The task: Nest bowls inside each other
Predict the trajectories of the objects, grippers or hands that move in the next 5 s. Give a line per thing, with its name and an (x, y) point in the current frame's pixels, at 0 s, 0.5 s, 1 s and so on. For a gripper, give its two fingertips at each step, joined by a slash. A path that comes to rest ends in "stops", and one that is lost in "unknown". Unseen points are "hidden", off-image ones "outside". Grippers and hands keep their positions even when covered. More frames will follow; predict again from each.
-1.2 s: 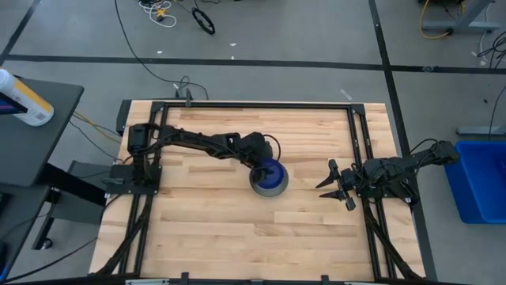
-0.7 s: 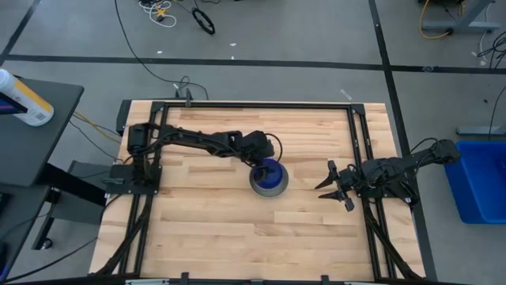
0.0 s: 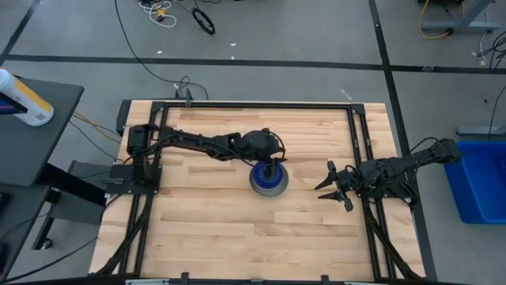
robot's left gripper: (284, 151)/(286, 160) (285, 156)/(285, 156) (280, 157)/(280, 157) (284, 156)/(284, 156) (255, 158)/(255, 158) (204, 192)/(204, 193) (190, 206)/(188, 209) (184, 209)/(182, 212) (187, 202)/(185, 205) stops
robot's right gripper: (318, 198)/(315, 189) (318, 198)/(315, 189) (318, 198)/(315, 189) (318, 198)/(315, 189) (318, 198)/(315, 190) (318, 198)/(314, 190) (318, 199)/(315, 190) (332, 215)/(325, 208) stops

